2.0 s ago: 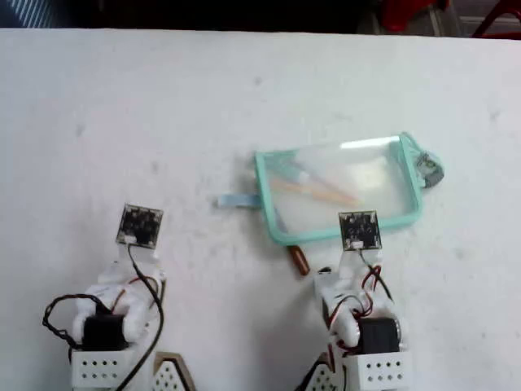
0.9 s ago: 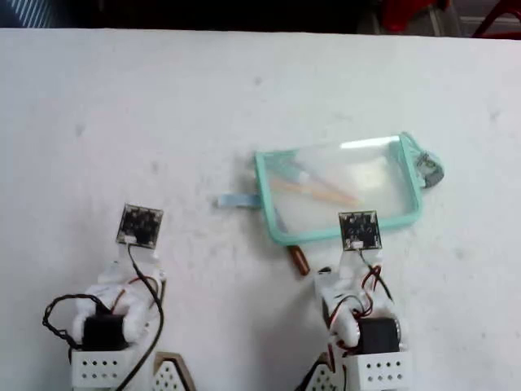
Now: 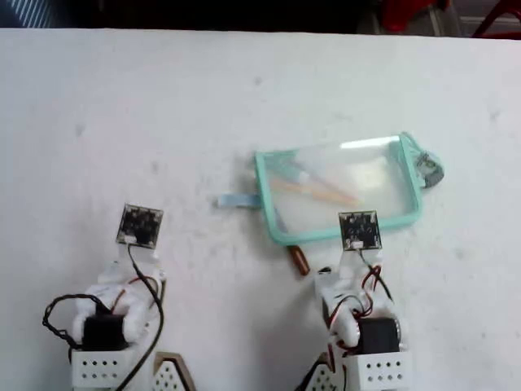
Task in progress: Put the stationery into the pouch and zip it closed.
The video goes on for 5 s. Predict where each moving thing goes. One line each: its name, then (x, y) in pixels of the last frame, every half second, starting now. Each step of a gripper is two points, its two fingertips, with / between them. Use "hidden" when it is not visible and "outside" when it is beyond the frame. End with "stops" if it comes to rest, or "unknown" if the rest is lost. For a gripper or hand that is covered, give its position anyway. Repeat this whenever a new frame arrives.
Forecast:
left gripper: (144, 262)/(151, 264) (144, 262)/(151, 264) (144, 262)/(151, 264) (144, 262)/(151, 264) (144, 262)/(151, 264) (128, 229)/(135, 230) (117, 200)/(124, 201) (128, 191)/(136, 192) (139, 182)/(148, 184) (150, 180)/(159, 181) (161, 202)/(169, 204)
right gripper: (322, 270)/(330, 268) (322, 270)/(330, 268) (322, 270)/(330, 268) (322, 270)/(330, 268) (322, 270)/(330, 268) (322, 270)/(330, 268) (322, 270)/(330, 268) (322, 269)/(329, 267) (322, 268)/(329, 266) (321, 262)/(329, 259) (320, 230)/(328, 225)

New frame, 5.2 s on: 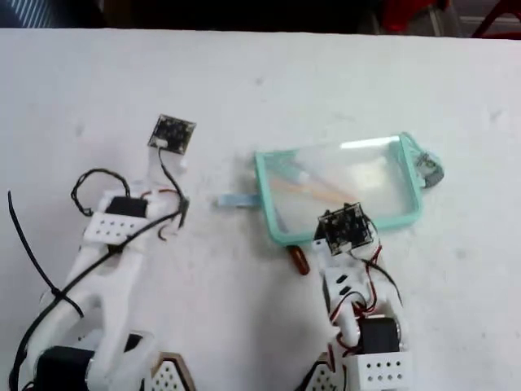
clear zipper pouch with mint trim: (339, 189) (339, 189) (339, 189) (339, 189) (339, 189) (339, 189) (341, 187) (346, 182) (346, 183) (338, 145) (330, 108)
left gripper: (165, 211)/(173, 213) (165, 211)/(173, 213) (164, 212)/(173, 213) (164, 212)/(173, 213) (164, 212)/(173, 213) (164, 212)/(173, 213) (164, 212)/(173, 213) (164, 212)/(173, 213) (164, 212)/(173, 213) (157, 206)/(166, 208) (150, 200)/(160, 203)
right gripper: (320, 217)/(327, 212) (355, 197)/(364, 192) (389, 177)/(401, 173) (397, 173)/(408, 171) (405, 169)/(416, 170) (414, 165)/(423, 169) (418, 169)/(426, 173) (424, 169)/(431, 172) (428, 152)/(435, 154) (382, 85)/(396, 79) (335, 18)/(358, 5)

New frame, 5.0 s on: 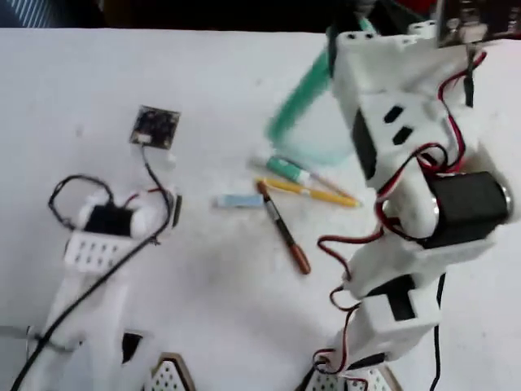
clear zipper pouch with mint trim: (330, 108) (277, 129) (225, 150) (225, 146) (215, 150) (189, 168) (173, 183) (183, 187) (188, 210) (206, 225) (206, 241)
left gripper: (150, 200)/(160, 203) (137, 201)/(164, 207) (124, 202)/(169, 210) (119, 203)/(171, 211) (119, 204)/(169, 211) (109, 210)/(161, 221) (94, 222)/(150, 236) (112, 214)/(166, 227) (130, 200)/(182, 213) (102, 201)/(159, 205) (101, 211)/(158, 217)
right gripper: (335, 18)/(358, 5) (280, 26)/(303, 14) (225, 34)/(248, 23) (201, 38)/(223, 27) (185, 50)/(207, 37) (164, 65)/(187, 50) (146, 78)/(168, 61) (140, 94)/(163, 76) (133, 130)/(155, 111) (173, 179)/(190, 161) (201, 204)/(217, 186)

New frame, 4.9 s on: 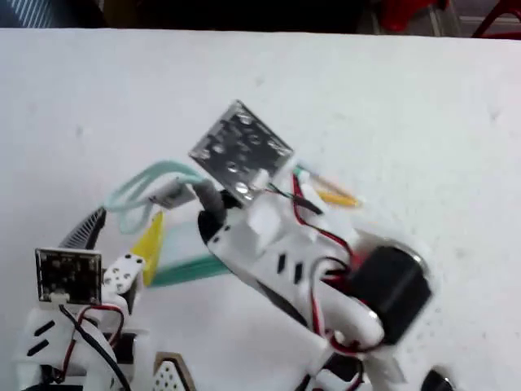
clear zipper pouch with mint trim: (205, 247) (208, 219) (210, 214) (212, 214) (213, 215) (216, 214) (229, 200) (233, 202) (227, 204) (215, 195) (199, 207)
left gripper: (104, 207)/(160, 212) (87, 228)/(150, 236) (93, 225)/(157, 239) (106, 217)/(168, 237) (118, 209)/(179, 235) (155, 203)/(201, 231) (169, 202)/(192, 210) (195, 211)/(214, 216) (191, 216)/(223, 220) (185, 214)/(202, 213) (184, 214)/(199, 216)
right gripper: (202, 212)/(218, 194) (195, 170)/(210, 156) (194, 164)/(209, 150) (195, 167)/(210, 153) (195, 170)/(211, 156) (213, 173)/(232, 156) (239, 134)/(257, 122) (225, 142)/(244, 128) (222, 142)/(241, 129) (214, 141)/(233, 128) (168, 176)/(186, 159)

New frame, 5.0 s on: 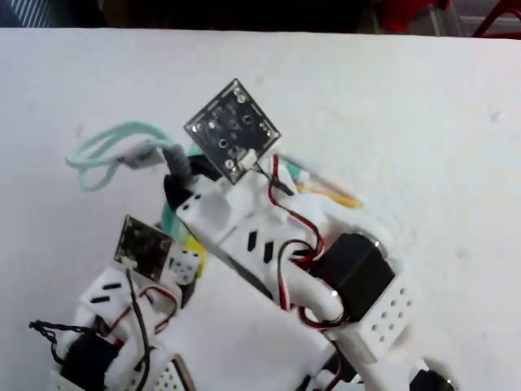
clear zipper pouch with mint trim: (199, 207) (189, 218) (199, 209) (197, 202) (188, 204) (186, 196) (186, 184) (186, 184) (190, 187) (197, 193) (208, 201)
left gripper: (184, 214)/(199, 216) (169, 218)/(187, 222) (171, 222)/(207, 227) (176, 207)/(201, 207) (175, 208)/(195, 209) (171, 209)/(190, 209) (165, 209)/(185, 209) (170, 200)/(190, 199) (175, 199)/(194, 200) (179, 202)/(205, 209) (179, 205)/(221, 222)
right gripper: (168, 176)/(186, 159) (157, 188)/(176, 169) (186, 167)/(204, 152) (192, 163)/(210, 150) (158, 184)/(176, 166) (140, 206)/(158, 186) (128, 226)/(147, 206) (178, 174)/(230, 127) (185, 158)/(218, 129) (190, 160)/(204, 150) (203, 176)/(221, 163)

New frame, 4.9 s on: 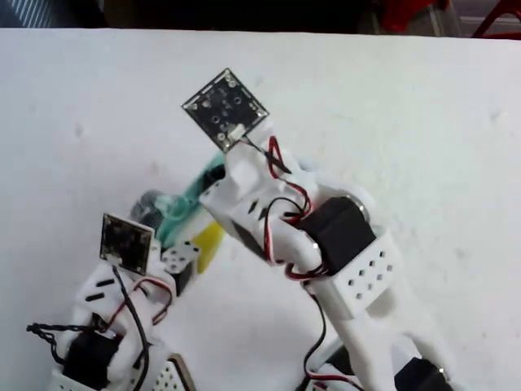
clear zipper pouch with mint trim: (208, 200) (208, 202) (208, 201) (206, 201) (205, 203) (205, 203) (204, 201) (177, 178) (164, 175) (175, 181) (197, 188)
left gripper: (180, 205)/(221, 222) (177, 204)/(220, 226) (178, 205)/(224, 234) (177, 205)/(222, 233) (167, 208)/(218, 233) (161, 208)/(212, 231) (168, 193)/(199, 222) (160, 191)/(178, 194) (144, 189)/(162, 187) (156, 195)/(174, 196) (178, 200)/(196, 204)
right gripper: (205, 173)/(220, 164) (197, 189)/(227, 160) (189, 189)/(232, 155) (189, 191)/(232, 144) (190, 195)/(228, 133) (189, 195)/(226, 132) (189, 194)/(228, 134) (179, 167)/(224, 126) (267, 140)/(285, 122) (296, 154)/(307, 141) (312, 173)/(319, 161)

